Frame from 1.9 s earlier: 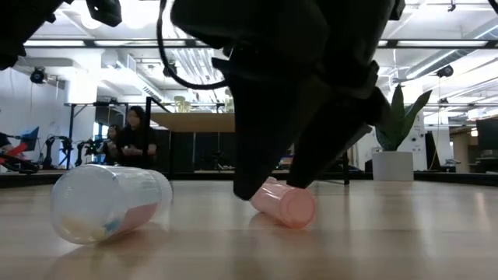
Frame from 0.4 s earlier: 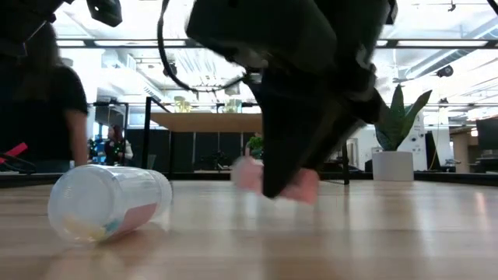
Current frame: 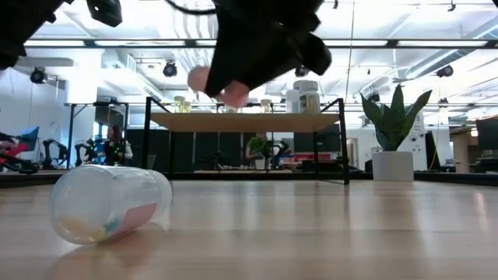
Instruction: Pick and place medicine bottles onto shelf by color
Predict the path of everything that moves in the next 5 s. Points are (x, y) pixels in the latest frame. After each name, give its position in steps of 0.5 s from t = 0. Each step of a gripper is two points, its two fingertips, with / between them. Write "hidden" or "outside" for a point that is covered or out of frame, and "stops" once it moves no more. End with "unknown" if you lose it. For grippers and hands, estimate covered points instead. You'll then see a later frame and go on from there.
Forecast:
pink medicine bottle: (219, 86) (223, 39) (237, 63) (243, 73) (250, 82) (254, 93) (255, 99) (256, 103) (256, 103) hidden hidden
robot's right gripper: (213, 96)/(225, 100) (212, 43)/(219, 50) (235, 63)/(242, 65) (241, 64)/(248, 67) (245, 83)/(252, 85) (249, 100)/(256, 102) (248, 101)/(259, 104) (247, 102)/(260, 104) (242, 111)/(255, 111) (247, 113)/(253, 113) (243, 105)/(249, 105)

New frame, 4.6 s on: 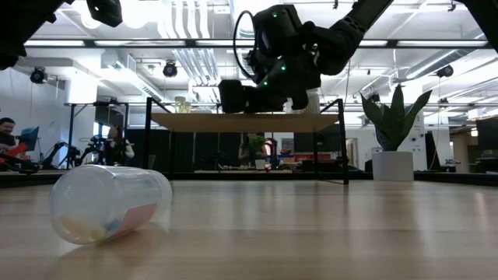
pink medicine bottle: hidden hidden hidden (276, 137) (262, 175) (249, 181) stops
robot's left gripper: outside outside outside outside outside (126, 2)/outside (136, 25)/(119, 7) (142, 30)/(124, 13) outside outside outside
robot's right gripper: (246, 113)/(252, 113) (243, 103)/(249, 102) (250, 94)/(256, 93) (257, 75)/(262, 75) (254, 50)/(260, 51) (249, 62)/(260, 65) (237, 102)/(246, 104) (240, 149)/(243, 145) (242, 172)/(243, 168) (245, 174)/(244, 171) (245, 188)/(245, 185)

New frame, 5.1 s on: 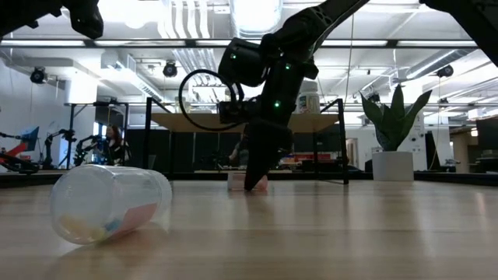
pink medicine bottle: (247, 182) (228, 164) (219, 135) (249, 66) (256, 51) (252, 66) (253, 78) (254, 91) (254, 102) (251, 105) (249, 107)
robot's right gripper: (245, 188)/(245, 185) (241, 185)/(242, 185) (205, 137)/(206, 140) (228, 53)/(230, 57) (256, 46)/(261, 49) (246, 65)/(252, 67) (251, 79)/(257, 81) (252, 95)/(261, 98) (253, 98)/(262, 100) (239, 108)/(253, 108) (245, 115)/(254, 115)

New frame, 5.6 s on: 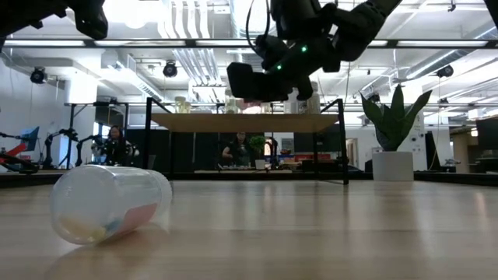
pink medicine bottle: (248, 102) (245, 78) (226, 50) (219, 25) (216, 13) (215, 13) (214, 13) (205, 27) (191, 54) (180, 80) (178, 87)
robot's left gripper: outside outside (168, 26)/(154, 15) (197, 31)/(184, 17) (209, 23)/(194, 8) (206, 17)/(198, 10) (205, 16)/(199, 11) (198, 29)/(192, 25) (182, 53)/(181, 52) (173, 76)/(171, 76) (172, 81)/(170, 80)
robot's right gripper: (246, 100)/(253, 100) (243, 75)/(250, 76) (223, 43)/(229, 49) (217, 17)/(223, 26) (214, 4)/(219, 14) (214, 3)/(219, 14) (212, 1)/(219, 13) outside/(235, 8) outside outside outside

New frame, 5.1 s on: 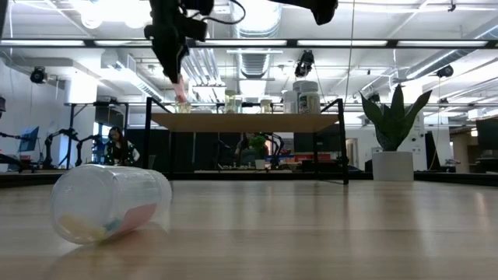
pink medicine bottle: (178, 89) (178, 101) stops
robot's left gripper: (175, 84)/(173, 83) (175, 99)/(172, 98) (177, 97)/(172, 95) (177, 93)/(173, 92) (169, 73)/(165, 72) (155, 39)/(151, 36) (149, 25)/(142, 13) outside (129, 9)/outside (135, 19)/(116, 2) (135, 18)/(117, 1)
robot's right gripper: outside outside outside outside outside outside (300, 13)/(308, 42) (447, 3)/(442, 44) outside outside outside

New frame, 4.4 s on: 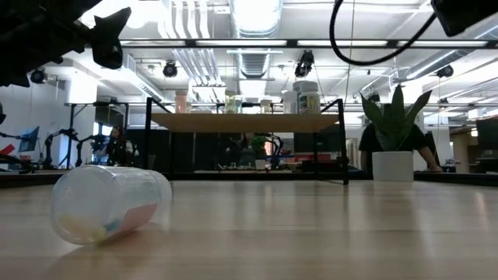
orange medicine bottle: hidden hidden hidden hidden hidden hidden (465, 95) (391, 73) (288, 43) (267, 58) (259, 64)
robot's left gripper: (134, 18)/(116, 2) (134, 16)/outside (137, 19)/(119, 2) (139, 21)/(121, 5) (141, 22)/(123, 6) (143, 22)/(126, 6) (148, 23)/(131, 6) (148, 15)/outside (145, 14)/outside (148, 16)/outside (148, 14)/outside
robot's right gripper: outside outside outside outside outside outside outside (348, 63)/(356, 82) (280, 38)/(288, 51) (261, 54)/(270, 62) (253, 62)/(261, 68)

